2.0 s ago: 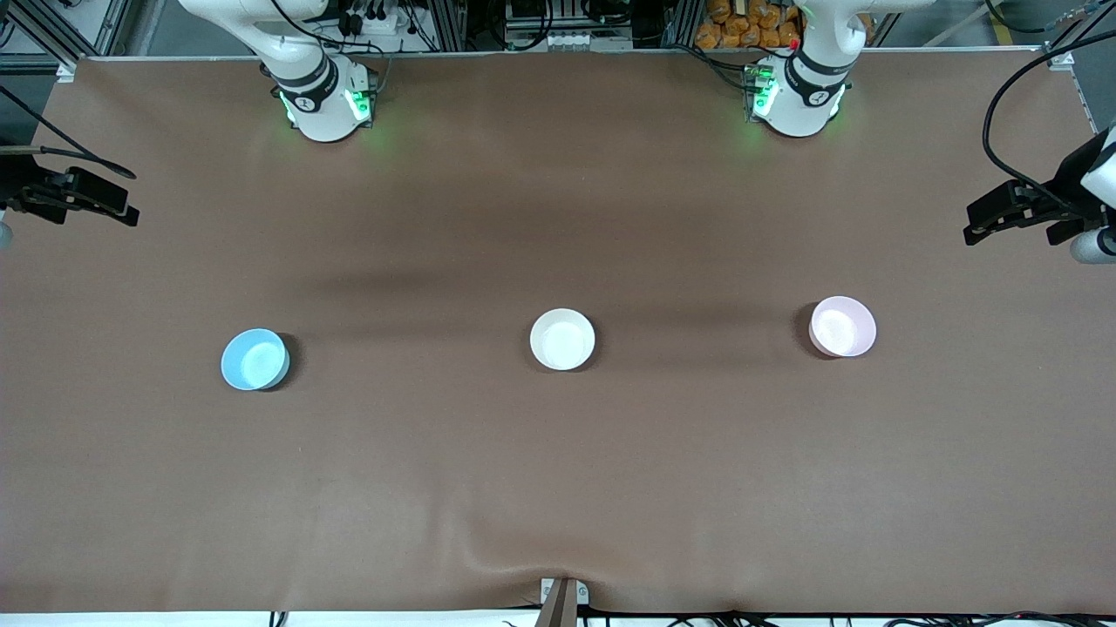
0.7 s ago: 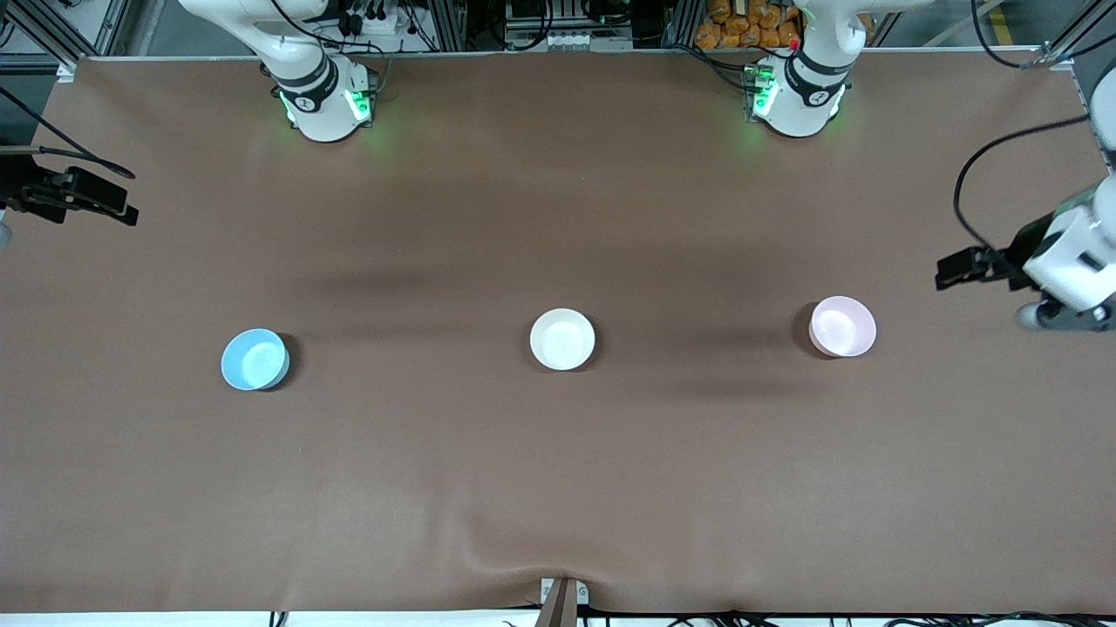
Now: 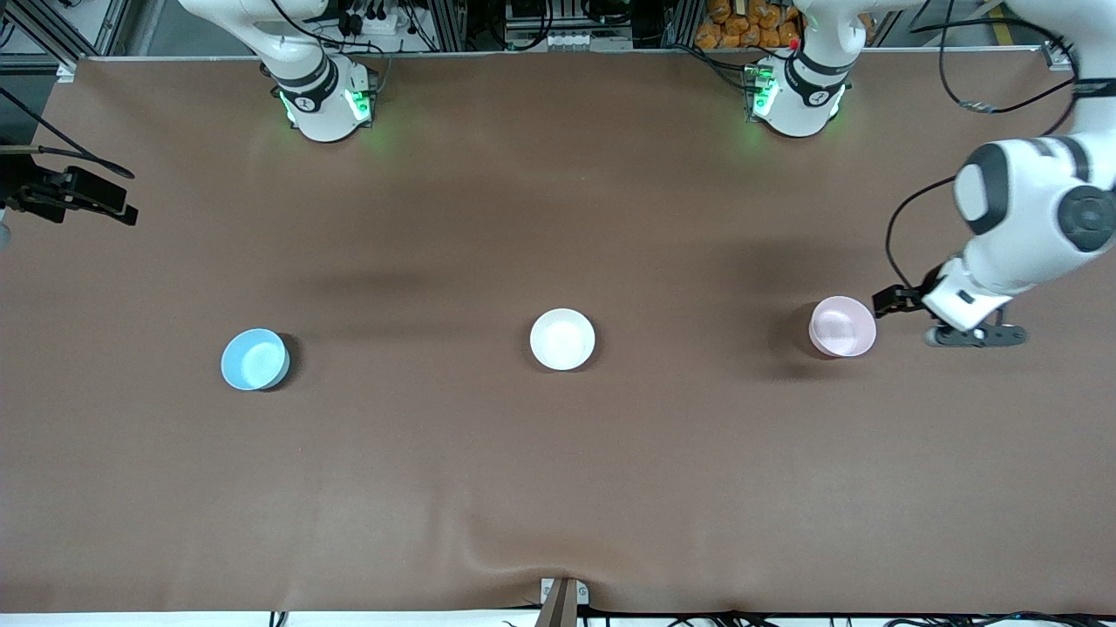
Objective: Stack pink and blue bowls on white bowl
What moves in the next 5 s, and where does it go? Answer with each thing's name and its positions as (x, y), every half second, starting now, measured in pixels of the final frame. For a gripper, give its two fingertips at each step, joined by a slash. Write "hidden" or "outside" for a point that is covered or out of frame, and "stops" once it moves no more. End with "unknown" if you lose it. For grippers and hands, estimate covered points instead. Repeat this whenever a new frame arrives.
pink bowl: (842, 326) (842, 326) (842, 326) (841, 328) (837, 332) (792, 343) (685, 344) (599, 331) (562, 333) stops
robot's left gripper: (878, 314)/(929, 313) (861, 323)/(901, 325) (863, 330)/(893, 331) (869, 333)/(880, 333) (868, 336)/(869, 336) (829, 348)/(831, 348) (714, 341)/(715, 341) (620, 323)/(621, 322) (581, 326)/(583, 326) (590, 336)/(591, 336) (591, 333)/(592, 333)

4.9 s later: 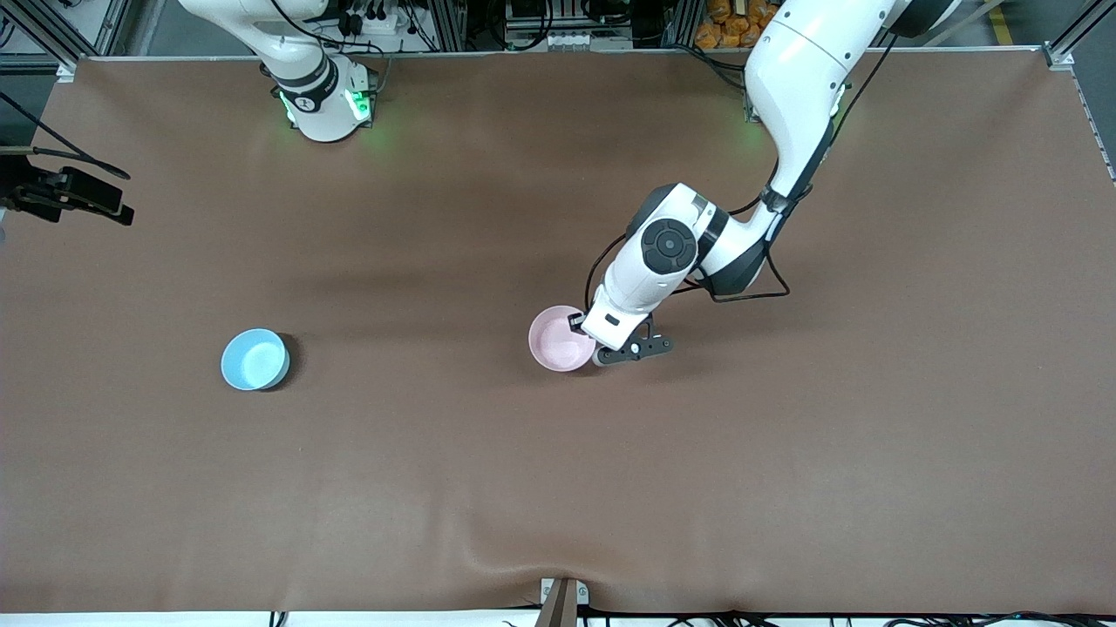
robot's left gripper: (591, 334)/(592, 333) (589, 329)/(590, 328) (589, 333)/(591, 333) (576, 340)/(600, 334) (597, 333)/(645, 322) (667, 332)/(720, 318) (734, 336)/(792, 328) (816, 308)/(879, 303) (885, 224)/(957, 219) (906, 195)/(980, 192) (939, 203)/(1014, 201)
robot's right gripper: (62, 216)/(129, 218) (84, 291)/(147, 295) (120, 333)/(178, 337) (126, 346)/(184, 341) (132, 368)/(190, 363) (152, 366)/(203, 364) (171, 365)/(220, 363) (182, 362)/(229, 361) (202, 352)/(246, 353) (224, 353)/(234, 353) (211, 370)/(213, 370)

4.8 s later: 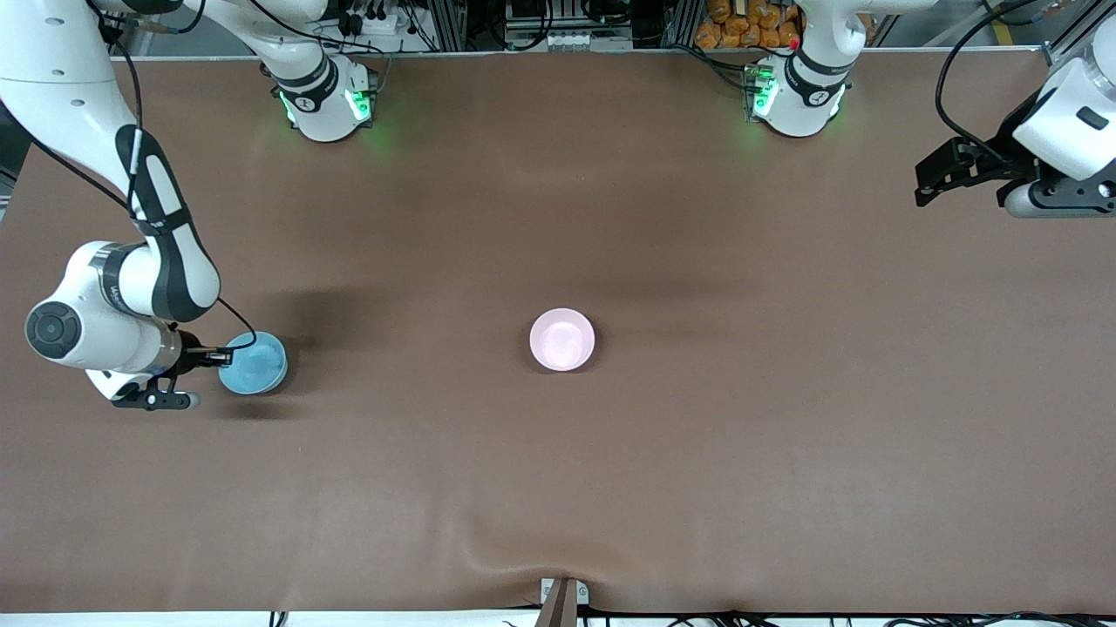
blue bowl: (253, 362) (240, 379) (342, 368) (440, 354) (507, 335) (567, 320) (560, 328) stops
robot's left gripper: (922, 201)/(997, 200) (943, 204)/(1018, 201) stops
robot's right gripper: (221, 362)/(223, 362) (204, 378)/(205, 378) (313, 365)/(314, 366) (418, 330)/(419, 330) (501, 297)/(502, 298) (543, 303)/(544, 303) (536, 312)/(537, 312) (526, 309)/(545, 322) (398, 309)/(441, 332) (248, 316)/(297, 331) (134, 260)/(196, 263)

